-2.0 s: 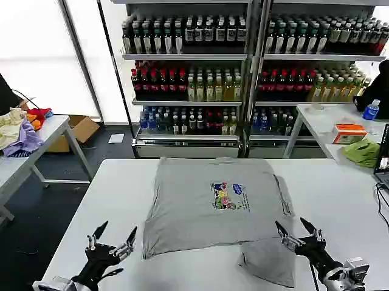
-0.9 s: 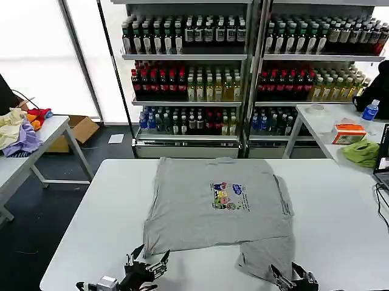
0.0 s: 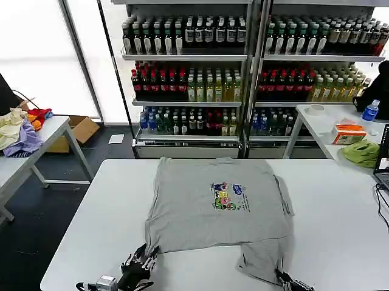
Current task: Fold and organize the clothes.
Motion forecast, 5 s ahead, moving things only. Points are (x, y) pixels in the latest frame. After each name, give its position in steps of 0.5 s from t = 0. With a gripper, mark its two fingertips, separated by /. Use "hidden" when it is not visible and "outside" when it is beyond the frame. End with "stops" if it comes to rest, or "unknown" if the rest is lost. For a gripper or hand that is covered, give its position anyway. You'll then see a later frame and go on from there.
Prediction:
gray printed shirt: (220, 211) (220, 211) (217, 212) (216, 209) (217, 199) (217, 192) (216, 191) (216, 191) (216, 192) (215, 197) (213, 202)
robot's left gripper: (154, 249)/(156, 250) (154, 253)/(155, 253) (148, 252)/(148, 252) (149, 231)/(150, 231) (156, 205)/(156, 205) (144, 197)/(161, 196) (135, 200)/(153, 198) (143, 210)/(161, 209) (154, 213)/(154, 213) (153, 215)/(154, 215) (147, 224)/(147, 224)
robot's right gripper: (276, 274)/(276, 274) (273, 271)/(273, 271) (265, 264)/(265, 264) (270, 222)/(270, 222) (275, 188)/(275, 188) (260, 184)/(278, 185) (266, 187)/(285, 187) (274, 206)/(274, 206) (273, 213)/(273, 213) (270, 215)/(270, 215) (272, 224)/(272, 224)

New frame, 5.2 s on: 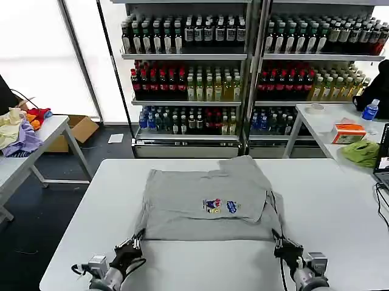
gray printed shirt: (213, 204) (208, 224) (207, 224) (207, 224) (207, 224) (207, 224) (206, 225) (206, 225) (205, 224) (205, 227) (205, 236)
robot's left gripper: (144, 232)/(144, 232) (121, 252)/(143, 253) (106, 240)/(129, 241) (115, 212)/(134, 215) (132, 193)/(149, 196) (143, 185)/(155, 188) (151, 189)/(151, 189) (149, 186)/(149, 186) (145, 174)/(145, 175) (138, 181)/(138, 181) (137, 205)/(138, 205)
robot's right gripper: (273, 235)/(273, 235) (264, 252)/(287, 249) (271, 217)/(292, 213) (257, 178)/(275, 174) (242, 172)/(258, 169) (240, 175)/(240, 175) (238, 177)/(238, 177) (239, 177)/(239, 177) (247, 169)/(247, 169) (259, 176)/(259, 176) (264, 204)/(264, 204)

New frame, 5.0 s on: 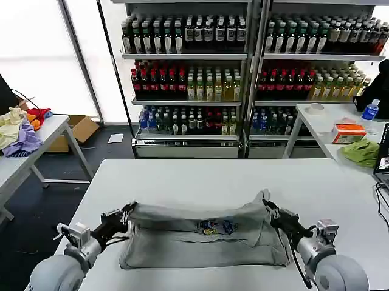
gray printed shirt: (205, 236) (206, 240) (206, 240) (207, 240) (208, 240) (210, 240) (192, 238) (147, 232) (128, 229) (144, 232) (156, 233)
robot's left gripper: (137, 205)/(138, 205) (121, 225)/(141, 232) (107, 220)/(130, 224) (113, 231)/(136, 231) (132, 238)/(136, 237) (141, 245)/(142, 245) (130, 232)/(131, 232) (66, 211)/(67, 211) (79, 189)/(80, 188) (154, 205)/(155, 206) (173, 222)/(193, 227)
robot's right gripper: (264, 204)/(264, 204) (267, 225)/(287, 225) (286, 208)/(308, 207) (287, 206)/(309, 205) (291, 203)/(314, 202) (292, 201)/(314, 200) (297, 199)/(319, 197) (295, 197)/(318, 195) (293, 200)/(316, 198) (295, 201)/(318, 200) (296, 204)/(319, 202)

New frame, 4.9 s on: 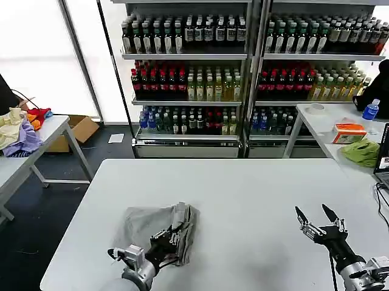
gray printed shirt: (156, 233) (156, 233) (156, 233) (157, 234) (159, 234) (156, 235) (102, 226) (102, 227) (119, 229) (162, 232) (181, 234)
robot's left gripper: (172, 222)/(193, 227) (164, 213)/(185, 218) (125, 204)/(147, 205) (122, 222)/(143, 221) (138, 228)/(138, 228) (132, 229)/(132, 229) (77, 206)/(77, 206) (59, 193)/(59, 193) (157, 220)/(157, 220) (189, 207)/(207, 202) (160, 193)/(178, 187)
robot's right gripper: (296, 204)/(319, 202) (294, 203)/(317, 201) (288, 205)/(310, 203) (289, 205)/(311, 203) (287, 203)/(309, 201) (286, 200)/(308, 199) (285, 202)/(307, 201) (279, 207)/(300, 207) (280, 209)/(301, 210) (262, 214)/(283, 214) (223, 215)/(239, 214)

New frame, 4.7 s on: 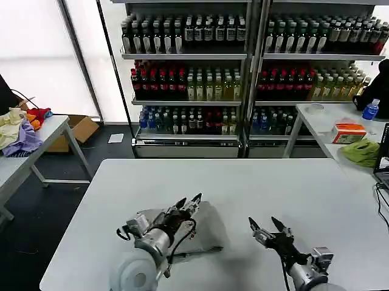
gray printed shirt: (179, 233) (182, 234) (184, 235) (198, 236) (220, 235) (238, 235) stops
robot's left gripper: (186, 200)/(204, 194) (141, 192)/(159, 185) (128, 198)/(146, 190) (130, 199)/(148, 191) (137, 201)/(155, 193) (139, 202)/(157, 195) (138, 203)/(156, 197) (134, 203)/(153, 197) (125, 202)/(145, 197) (111, 202)/(134, 200) (112, 202)/(137, 203)
robot's right gripper: (249, 215)/(268, 215) (214, 218)/(214, 218) (203, 226)/(203, 226) (240, 227)/(240, 227) (261, 223)/(283, 221) (250, 214)/(272, 211) (246, 230)/(266, 227) (259, 206)/(282, 203) (307, 195)/(332, 195) (325, 201)/(350, 203) (323, 205)/(348, 205)

